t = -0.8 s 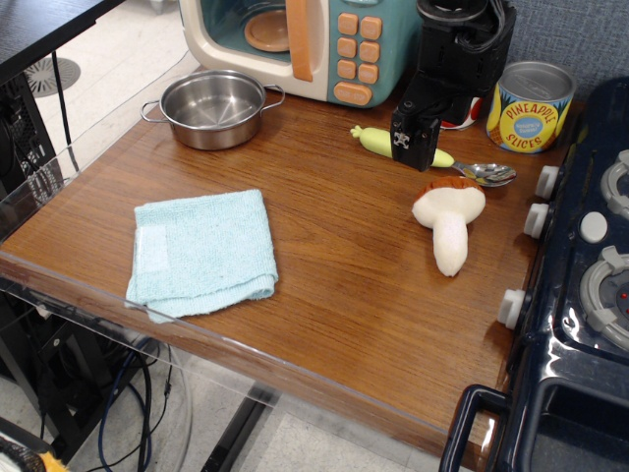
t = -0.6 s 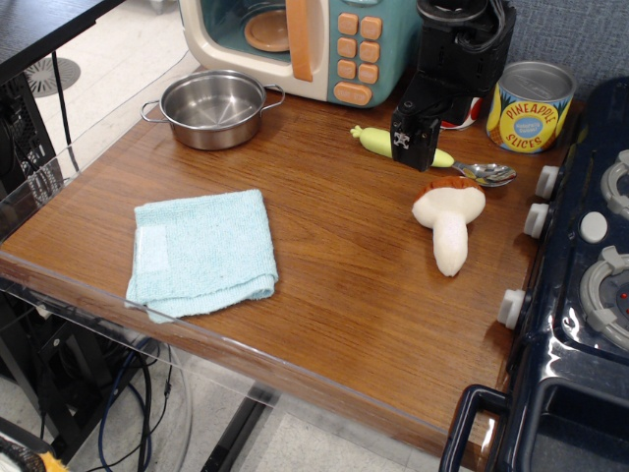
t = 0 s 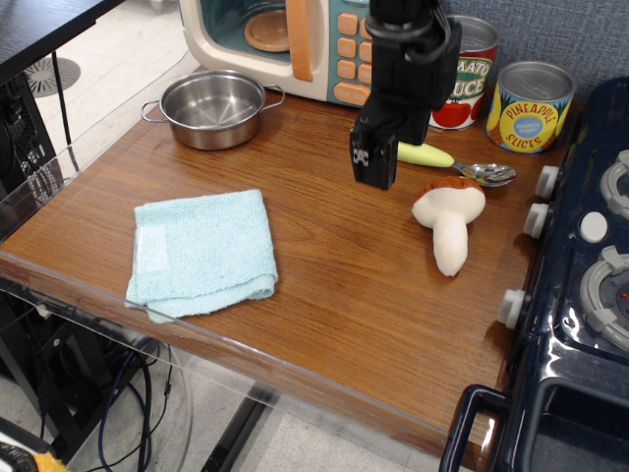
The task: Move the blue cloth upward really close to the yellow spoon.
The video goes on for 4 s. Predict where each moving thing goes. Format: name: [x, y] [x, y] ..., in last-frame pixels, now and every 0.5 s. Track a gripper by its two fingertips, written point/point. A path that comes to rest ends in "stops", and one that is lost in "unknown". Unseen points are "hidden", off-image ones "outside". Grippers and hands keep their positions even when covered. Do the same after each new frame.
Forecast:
light blue cloth: [202, 255] [202, 255] [202, 255] [202, 255] [208, 250] [258, 230] [338, 210] [359, 205] [363, 207]
plush mushroom: [449, 218] [449, 218] [449, 218] [449, 218] [449, 218] [449, 218] [449, 218] [458, 218] [462, 219]
black robot gripper: [376, 187]/[411, 143] [305, 187]/[337, 139] [218, 226]/[247, 177] [186, 264]/[215, 215] [195, 280]/[223, 232] [244, 259]/[269, 214] [326, 237]/[348, 196] [351, 225]/[374, 183] [365, 192]/[390, 145]

